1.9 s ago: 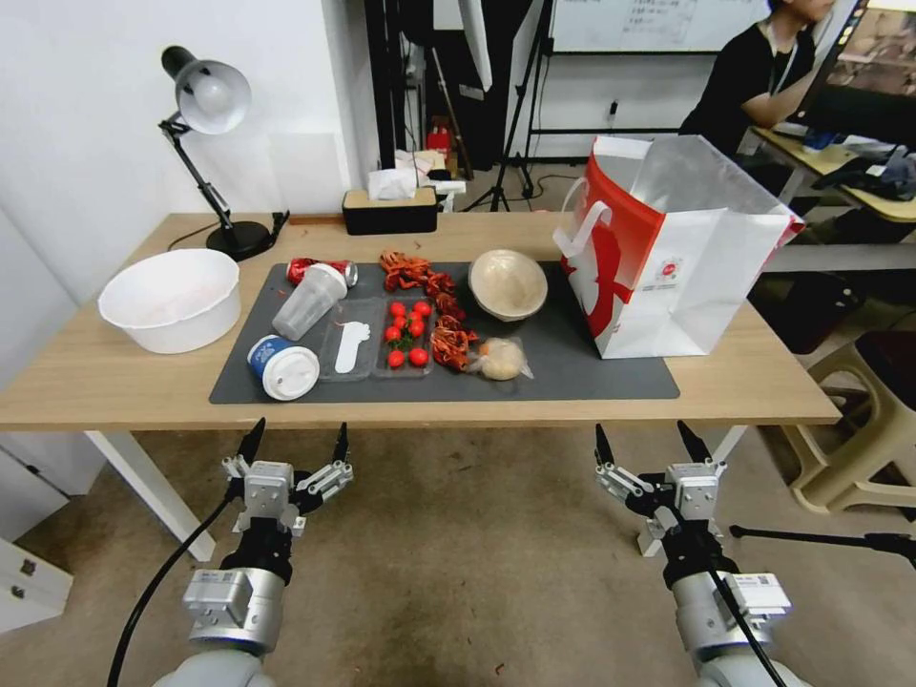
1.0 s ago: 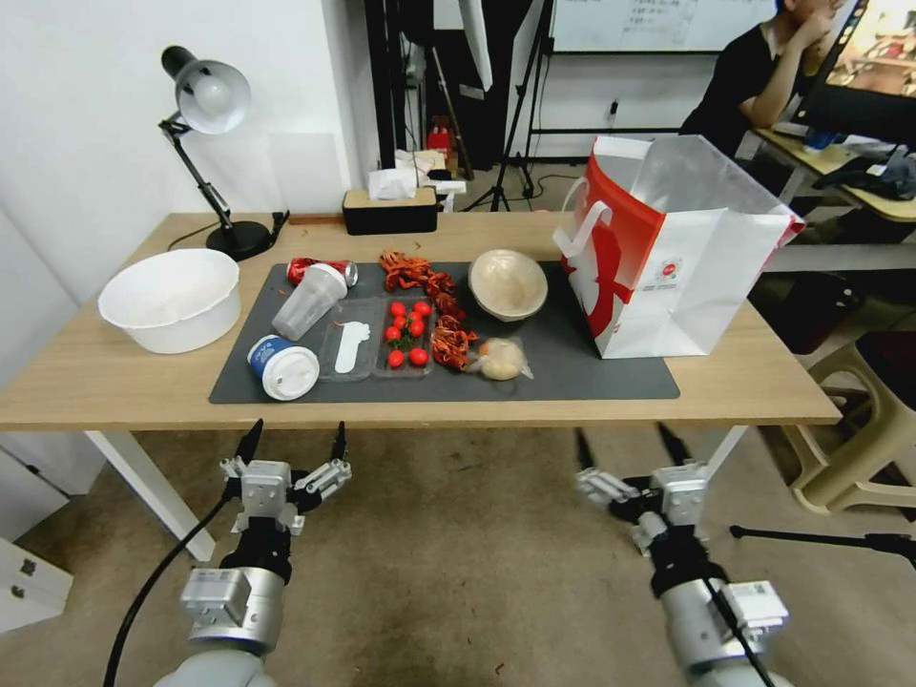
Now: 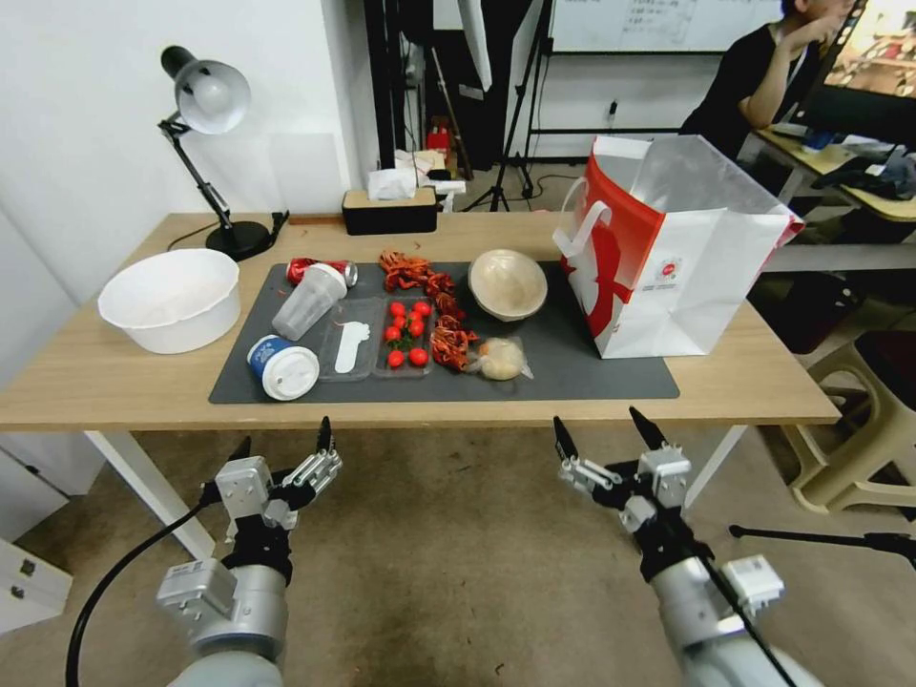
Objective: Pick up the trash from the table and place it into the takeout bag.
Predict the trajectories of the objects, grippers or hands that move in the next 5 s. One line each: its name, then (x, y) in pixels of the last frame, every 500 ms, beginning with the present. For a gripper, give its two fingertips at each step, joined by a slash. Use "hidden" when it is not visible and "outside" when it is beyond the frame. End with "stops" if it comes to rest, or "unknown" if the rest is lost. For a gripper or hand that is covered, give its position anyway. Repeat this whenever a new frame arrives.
bun in clear plastic wrapper: (499, 359) (499, 359) (499, 359) (499, 357) (501, 353) (506, 345) (562, 243) (681, 145) (710, 142) hidden hidden
robot's left gripper: (252, 438)/(327, 419) (251, 441)/(327, 423) (251, 446)/(327, 432) (248, 447)/(325, 434) (245, 445)/(322, 431) (241, 444)/(319, 429) (236, 442)/(315, 426) (232, 436)/(311, 420) stops
robot's right gripper: (631, 403)/(559, 413) (597, 342)/(539, 356) (543, 319)/(491, 335) (524, 325)/(474, 342) (513, 340)/(478, 352) (504, 348)/(496, 350) (522, 325)/(519, 326) (689, 114)/(684, 115) (731, 132)/(705, 130) (749, 135)/(684, 133) (746, 137)/(673, 136)

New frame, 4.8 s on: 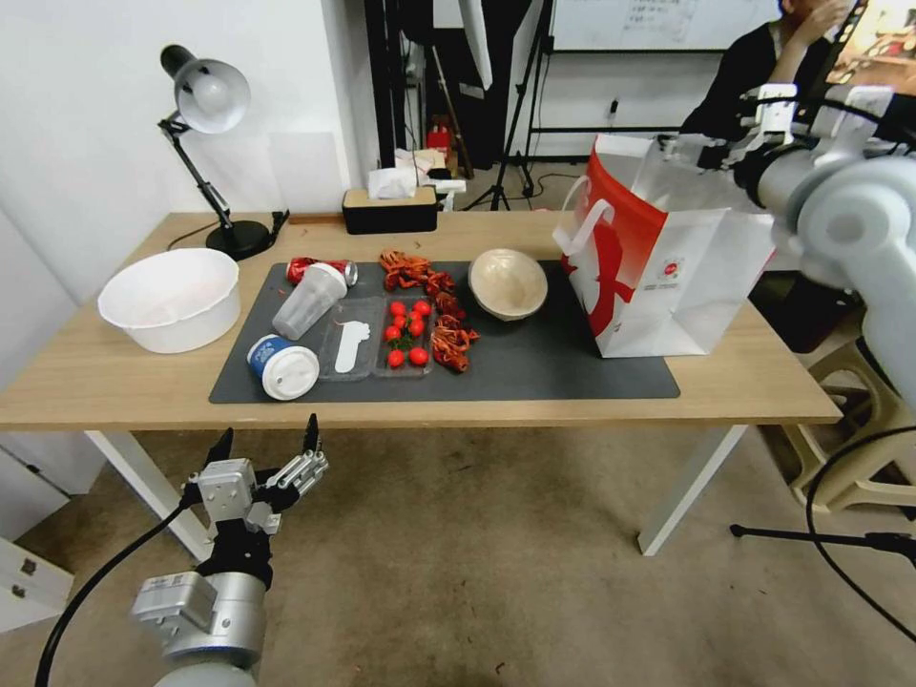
beige paper bowl: (507, 285) (507, 285) (507, 285) (507, 285) (507, 285) (507, 285) (507, 285) (507, 285) (507, 283) (532, 220) (564, 142)
robot's right gripper: (749, 138)/(677, 137) (679, 149)/(611, 155) (667, 317)/(598, 326) (662, 397)/(592, 401) (631, 382)/(572, 376) (568, 350)/(545, 310) (546, 327)/(525, 283) (521, 320)/(502, 282) (513, 306)/(507, 292) (525, 291)/(524, 291) (615, 155)/(615, 155)

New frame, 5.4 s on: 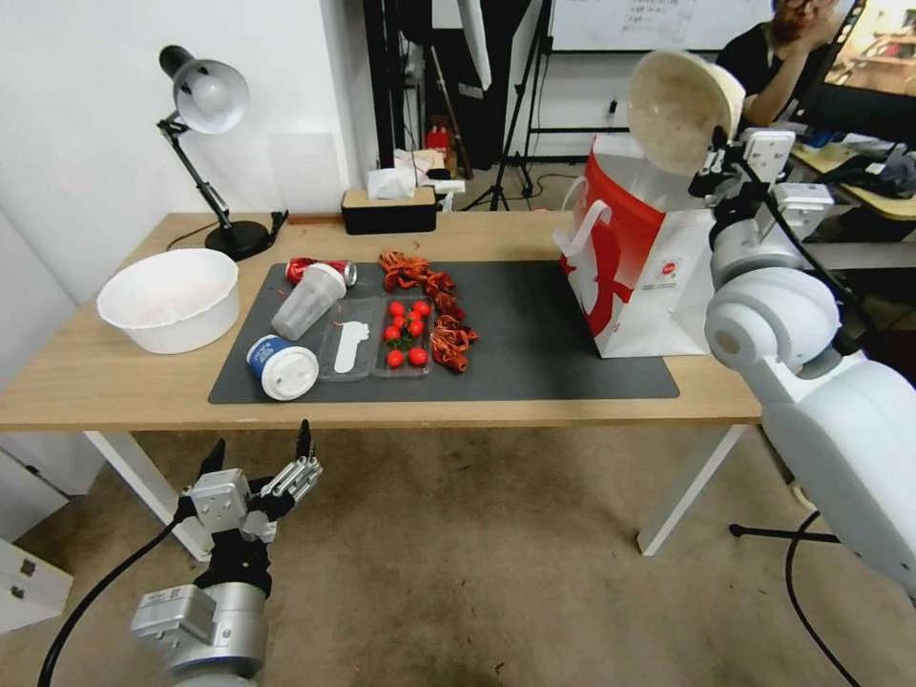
beige paper bowl: (686, 113) (675, 176) hidden hidden hidden hidden hidden hidden hidden hidden hidden
robot's left gripper: (226, 440)/(306, 421) (224, 439)/(305, 420) (225, 438)/(305, 419) (222, 434)/(304, 416) (228, 427)/(308, 411) (221, 402)/(292, 380) (234, 355)/(292, 329) (245, 361)/(298, 330) (262, 371)/(315, 342) (260, 378)/(314, 351) (264, 380)/(308, 357)
robot's right gripper: (726, 122)/(726, 122) (739, 145)/(706, 144) (712, 126)/(639, 121) (618, 248)/(553, 261) (646, 357)/(580, 367) (629, 371)/(563, 383) (634, 371)/(567, 383) (637, 379)/(570, 390) (640, 378)/(573, 389) stops

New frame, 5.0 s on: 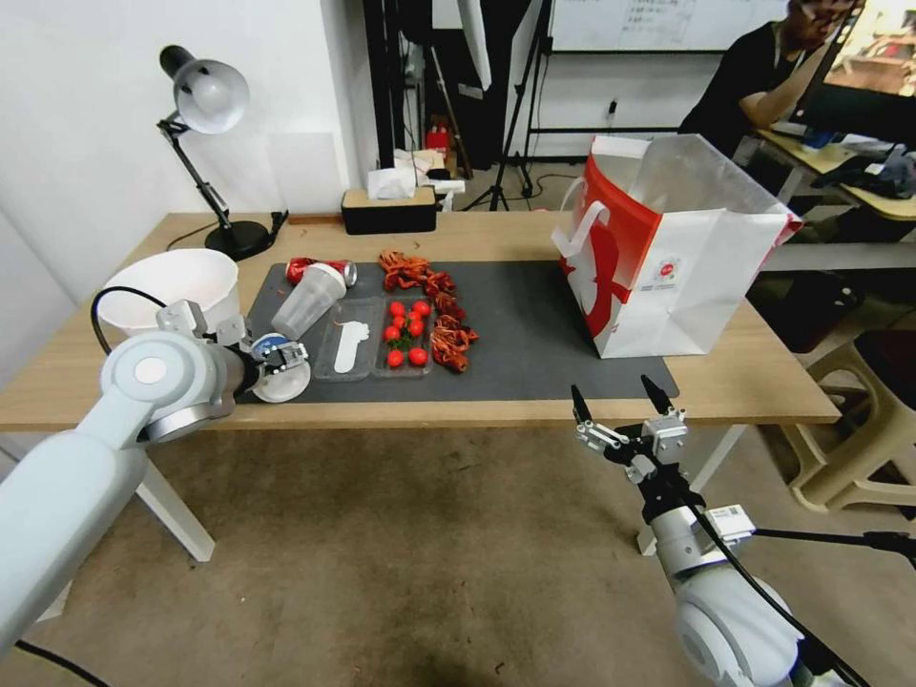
blue paper cup with white lid: (279, 368) (278, 309) (447, 164) (631, 99) (666, 135) (643, 180) hidden hidden hidden hidden hidden
robot's left gripper: (264, 380)/(308, 357) (276, 294)/(311, 280) (430, 151)/(467, 154) (627, 103)/(667, 124) (657, 119)/(693, 152) (640, 108)/(696, 154) (583, 129)/(641, 166) (393, 191)/(454, 211) (283, 277)/(352, 283) (234, 350)/(307, 349) (219, 383)/(293, 377)
robot's right gripper: (643, 375)/(576, 385) (645, 376)/(577, 385) (654, 376)/(584, 383) (654, 383)/(585, 388) (652, 384)/(584, 389) (649, 382)/(581, 388) (653, 384)/(585, 388) (652, 383)/(584, 388) (673, 391)/(601, 395) (687, 404)/(613, 406) (681, 404)/(608, 407)

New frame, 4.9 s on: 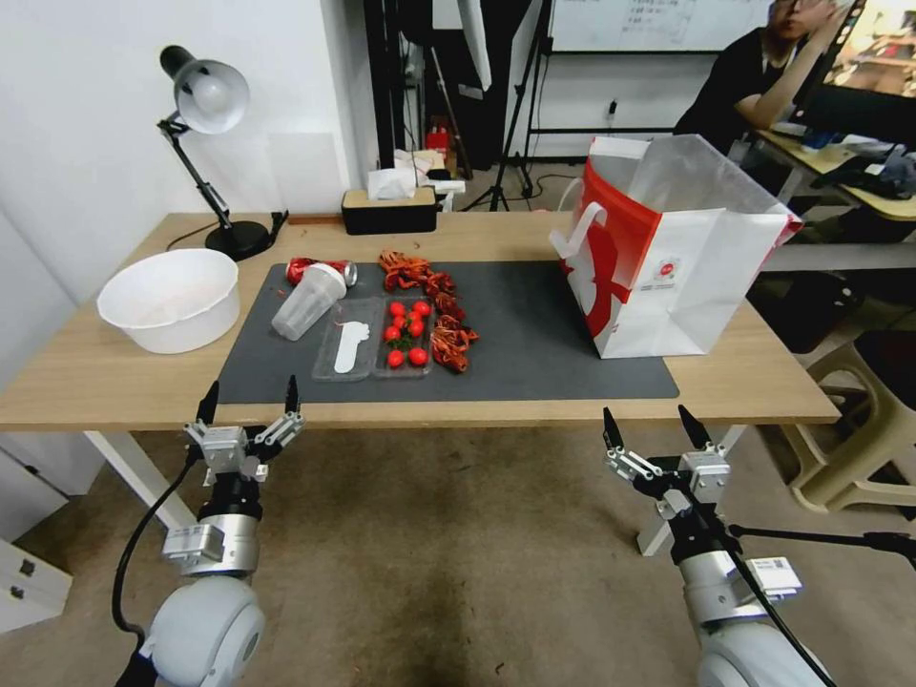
clear plastic cup: (309, 301) (309, 301) (309, 301) (309, 301) (309, 301) (309, 301) (306, 299) (308, 286) (443, 141) (641, 91) (716, 130)
robot's left gripper: (219, 383)/(293, 377) (236, 356)/(308, 356) (266, 311)/(332, 323) (266, 272)/(323, 296) (287, 273)/(336, 296) (281, 283)/(329, 302) (293, 293)/(320, 304) (306, 275)/(314, 278) (358, 184)/(359, 185) (631, 78)/(632, 79) (700, 128)/(712, 132)
robot's right gripper: (681, 405)/(609, 407) (681, 404)/(609, 407) (676, 398)/(604, 401) (658, 387)/(589, 394) (663, 388)/(593, 395) (663, 388)/(594, 394) (662, 390)/(594, 396) (664, 389)/(595, 396) (663, 389)/(594, 395) (670, 395)/(599, 399) (671, 394)/(600, 398)

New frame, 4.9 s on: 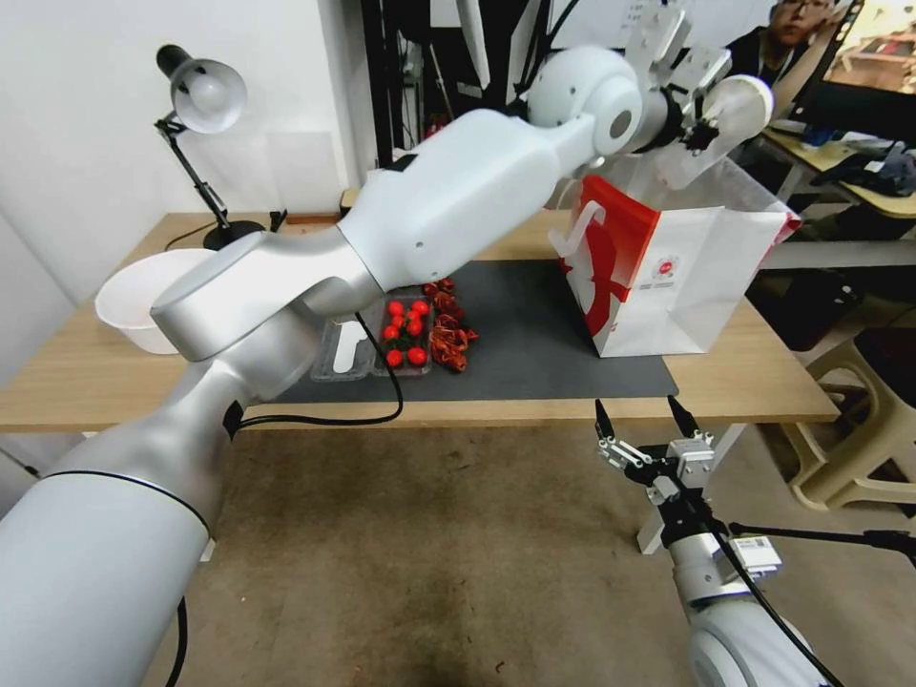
robot's left gripper: (716, 127)/(718, 128) (647, 123)/(686, 136) (499, 168)/(556, 190) (338, 217)/(398, 231) (253, 282)/(319, 283) (216, 389)/(288, 391) (202, 403)/(275, 403) (253, 279)/(314, 304) (246, 231)/(296, 272) (316, 204)/(330, 260) (341, 215)/(337, 266)
robot's right gripper: (671, 395)/(600, 399) (667, 393)/(597, 397) (664, 392)/(594, 397) (661, 393)/(591, 398) (691, 413)/(616, 414) (684, 416)/(610, 418) (683, 412)/(609, 414) (685, 411)/(611, 414) (668, 395)/(597, 401) stops

